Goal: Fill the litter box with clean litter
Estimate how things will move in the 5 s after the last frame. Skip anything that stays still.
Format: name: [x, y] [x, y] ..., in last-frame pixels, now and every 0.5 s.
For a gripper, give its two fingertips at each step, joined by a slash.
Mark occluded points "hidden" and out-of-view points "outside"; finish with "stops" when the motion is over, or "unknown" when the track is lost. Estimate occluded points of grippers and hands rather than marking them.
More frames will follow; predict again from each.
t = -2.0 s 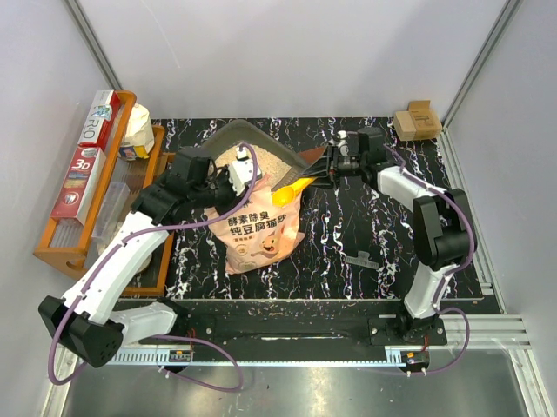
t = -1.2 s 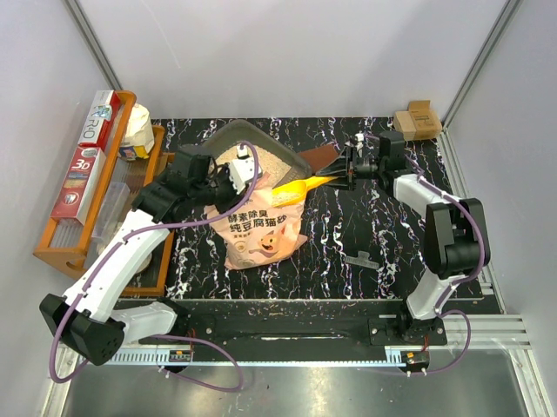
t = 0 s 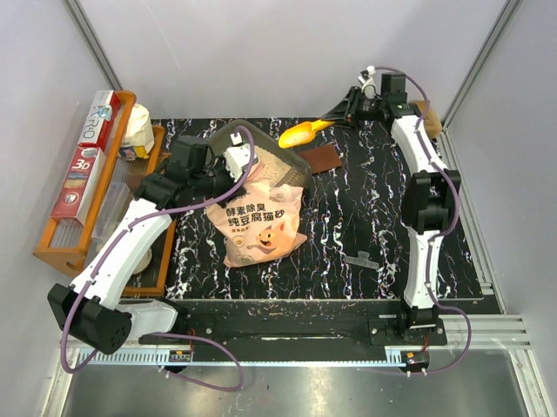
yellow plastic scoop: [304, 132] [283, 164] [292, 171] [298, 183] [292, 198] hidden hidden hidden [288, 191] [291, 187] [296, 183]
robot's left gripper: [245, 190]/[245, 190] [246, 191]/[246, 191] [245, 195]/[245, 195] [245, 197]/[245, 197] [248, 199]/[248, 200] [250, 201]/[250, 201] [252, 199]/[252, 199] [254, 199]/[254, 199] [246, 197]/[246, 197] [241, 198]/[241, 198] [239, 199]/[239, 199]
robot's right gripper: [321, 120]/[324, 123] [292, 149]/[296, 148] [315, 125]/[320, 122] [309, 166]/[312, 163] [297, 187]/[303, 186] [293, 204]/[298, 204] [282, 209]/[286, 209] [282, 203]/[285, 206] [298, 181]/[299, 186] [307, 171]/[308, 175] [317, 170]/[318, 175]

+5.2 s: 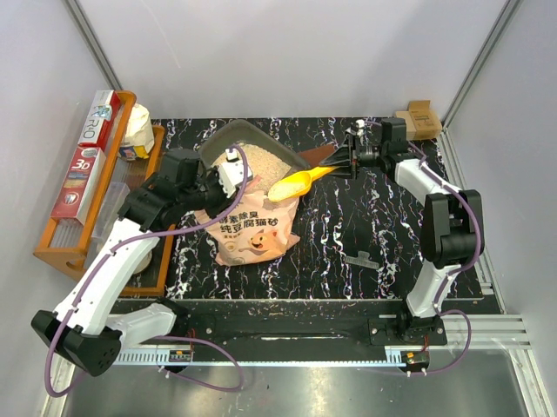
yellow plastic scoop: [298, 182] [298, 160] [300, 145] [291, 142] [275, 143] [286, 155] [284, 194] [284, 198] hidden hidden [278, 203]
robot's left gripper: [238, 200]/[238, 200] [237, 200]/[237, 200] [234, 199]/[234, 199] [230, 201]/[230, 202] [236, 200]/[236, 200] [238, 197]/[238, 197] [238, 197]/[238, 198] [244, 195]/[244, 195] [249, 197]/[249, 197] [252, 197]/[252, 197] [254, 195]/[254, 196]
robot's right gripper: [320, 166]/[320, 171] [320, 146]/[321, 151] [324, 125]/[327, 129] [288, 127]/[292, 128] [273, 134]/[278, 130] [305, 142]/[308, 137] [290, 184]/[292, 180] [285, 171]/[291, 169] [283, 197]/[288, 196] [278, 207]/[284, 207] [279, 197]/[283, 199]

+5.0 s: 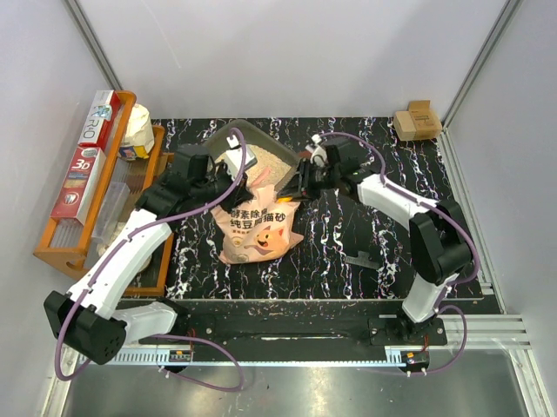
yellow plastic scoop: [278, 203] [289, 193] [299, 185] [305, 177] [303, 142] [282, 141] [262, 140] [269, 128] [289, 149] [292, 176] [289, 196]
robot's left gripper: [253, 195]/[254, 195] [250, 193]/[250, 193] [248, 192]/[248, 192] [247, 192]/[247, 192] [243, 197]/[243, 197] [242, 200]/[242, 200] stops
robot's right gripper: [280, 195]/[284, 197] [304, 172]/[305, 176] [319, 167]/[320, 171] [327, 162]/[326, 166] [327, 122]/[328, 126] [303, 115]/[306, 118] [261, 114]/[266, 114] [271, 119]/[275, 116] [295, 123]/[299, 119] [296, 166]/[299, 161] [293, 175]/[295, 170]

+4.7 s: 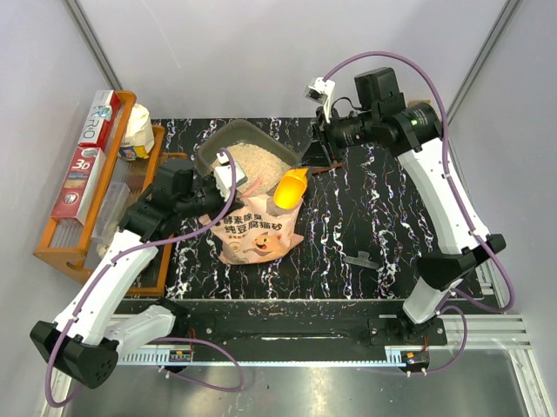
yellow plastic scoop: [292, 187] [287, 202] [291, 199] hidden hidden hidden [303, 192] [306, 190] [309, 187] stops
pink cat litter bag: [256, 226] [257, 226] [261, 224] [264, 222] [265, 222] stops
robot's left gripper: [244, 204]/[244, 204] [244, 203]/[244, 203] [255, 201]/[255, 201] [261, 199]/[261, 199] [266, 196]/[266, 196] stops
robot's right gripper: [297, 164]/[299, 159] [287, 186]/[290, 181] [288, 186]/[293, 184] [290, 196]/[295, 195] [278, 202]/[283, 202] [290, 188]/[292, 190] [315, 176]/[315, 180] [321, 174]/[321, 178] [327, 171]/[327, 175] [329, 167]/[330, 170] [332, 163]/[332, 167]

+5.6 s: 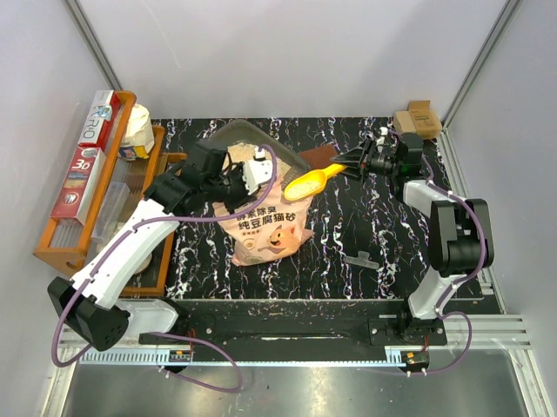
yellow plastic scoop: [311, 182] [306, 155] [287, 125] [260, 128] [261, 138] [278, 146] [291, 162] [281, 198] [287, 204] [281, 211] [278, 211]
pink cat litter bag: [265, 221] [261, 224] [260, 226] stops
robot's left gripper: [256, 197]/[256, 197] [247, 207]/[247, 207] [245, 216]/[245, 216] [242, 224]/[242, 224] [237, 231]/[237, 232] [242, 229]/[242, 230] [244, 220]/[244, 220] [242, 216]/[242, 216] [247, 211]/[247, 211] [250, 211]/[250, 211] [255, 208]/[255, 208]
robot's right gripper: [331, 161]/[331, 166] [329, 138]/[328, 142] [307, 101]/[308, 105] [274, 107]/[277, 109] [261, 134]/[266, 135] [271, 122]/[276, 119] [293, 142]/[297, 136] [276, 176]/[279, 172] [284, 188]/[289, 186] [282, 201]/[287, 199] [272, 201]/[277, 201]

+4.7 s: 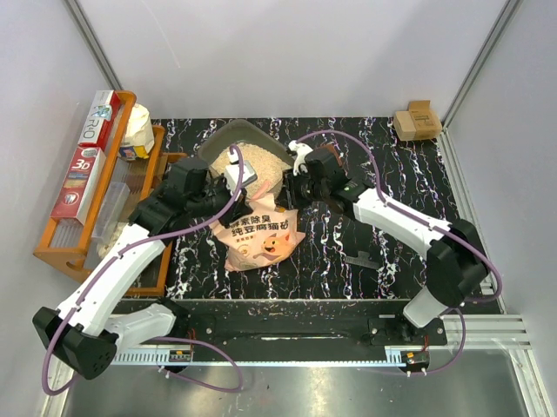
yellow plastic scoop: [278, 214] [279, 208] [283, 201] [288, 196] [293, 191] [295, 179] [297, 168] [298, 151] [289, 136] [263, 143] [242, 151]
robot's left gripper: [253, 209]/[253, 210] [254, 208]/[254, 208] [254, 206]/[254, 206] [253, 204]/[253, 204] [251, 205]/[251, 205] [250, 205]/[250, 205] [247, 206]/[247, 206] [245, 208]/[245, 209] [242, 212]/[242, 212] [241, 217]/[241, 217] [241, 219]/[241, 219]
robot's right gripper: [277, 203]/[282, 201] [271, 199]/[275, 200] [284, 188]/[286, 190] [298, 175]/[300, 178] [305, 170]/[305, 174] [312, 165]/[312, 170] [317, 159]/[317, 163] [315, 122]/[316, 126] [305, 117]/[308, 120] [269, 111]/[273, 112] [246, 134]/[250, 131]

